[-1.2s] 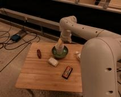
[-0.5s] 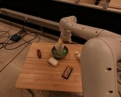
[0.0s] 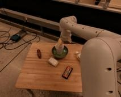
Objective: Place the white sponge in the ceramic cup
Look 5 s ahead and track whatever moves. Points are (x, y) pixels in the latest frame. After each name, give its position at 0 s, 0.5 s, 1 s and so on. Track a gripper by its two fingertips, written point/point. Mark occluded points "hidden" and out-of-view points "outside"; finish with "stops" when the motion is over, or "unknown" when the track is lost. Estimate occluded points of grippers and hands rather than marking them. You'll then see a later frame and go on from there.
robot's right gripper: (59, 48)/(69, 44) (59, 48)/(69, 44) (59, 48)/(69, 44) (59, 48)/(69, 44) (59, 48)/(69, 44) (56, 53)/(66, 48) (54, 61)/(65, 55) (51, 66)/(61, 60) (49, 67)/(59, 62) (48, 67)/(57, 61) (47, 66)/(56, 59)

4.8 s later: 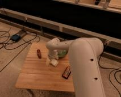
white sponge: (54, 62) (54, 62) (53, 62) (52, 63) (49, 61) (48, 51) (52, 45) (57, 42) (59, 44) (60, 46) (60, 46)
robot's right gripper: (48, 66)/(56, 60) (47, 66)/(55, 59) (47, 66)/(54, 60) (49, 64)/(50, 62) (46, 61)/(47, 60) (45, 51)/(46, 51) (50, 42)/(51, 42) (55, 40)/(56, 40) (57, 42)/(59, 41) (55, 44)/(62, 41) (54, 44)/(63, 41)

